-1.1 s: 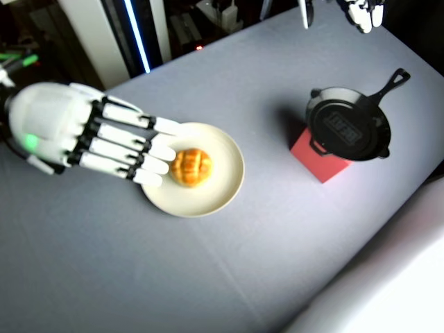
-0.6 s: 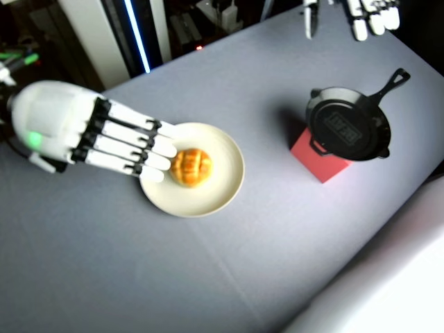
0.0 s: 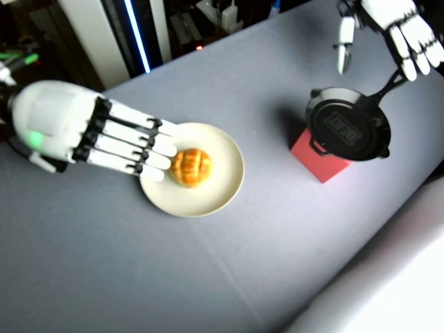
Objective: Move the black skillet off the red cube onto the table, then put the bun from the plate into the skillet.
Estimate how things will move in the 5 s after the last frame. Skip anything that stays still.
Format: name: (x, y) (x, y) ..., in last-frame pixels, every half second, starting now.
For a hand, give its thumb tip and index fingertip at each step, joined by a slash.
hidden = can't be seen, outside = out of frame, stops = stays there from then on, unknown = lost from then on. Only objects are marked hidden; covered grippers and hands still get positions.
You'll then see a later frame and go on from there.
black skillet: (351, 121) (351, 121) (351, 121) (352, 104) (333, 81) (281, 55) (266, 73) (262, 90) (262, 94) stops
left white robot hand: (139, 117)/(178, 131) (141, 115)/(178, 131) (143, 113)/(178, 131) (143, 113)/(178, 132) (144, 114)/(177, 132) (144, 115)/(174, 133) (144, 115)/(173, 133) (144, 115)/(173, 133) (154, 126)/(183, 140) (171, 144)/(200, 151) (190, 139)/(216, 140)
right white robot hand: (342, 73)/(412, 79) (350, 85)/(400, 95) (357, 98)/(388, 110) (361, 86)/(389, 98) (348, 68)/(373, 80) (312, 51)/(327, 65) (297, 65)/(312, 79) (294, 78)/(308, 90) (290, 71)/(312, 82) (283, 54)/(320, 67) (283, 45)/(328, 57)

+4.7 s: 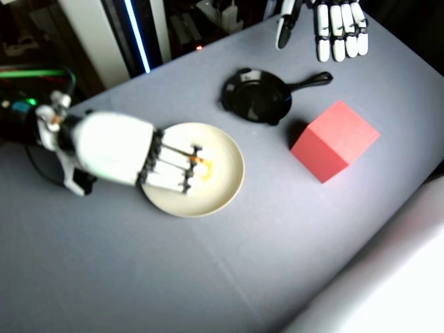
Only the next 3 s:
golden bun: (191, 167) hidden hidden hidden (252, 94) (253, 92) (255, 88)
left white robot hand: (178, 151)/(206, 155) (198, 132)/(223, 131) (217, 112)/(240, 106) (235, 96)/(259, 92) (251, 83)/(279, 87) (242, 81)/(276, 78) (226, 82)/(268, 69)
right white robot hand: (280, 47)/(323, 60) (286, 44)/(331, 55) (292, 41)/(338, 49) (302, 33)/(351, 41) (313, 22)/(368, 31) (312, 17)/(370, 24) (307, 14)/(369, 17)

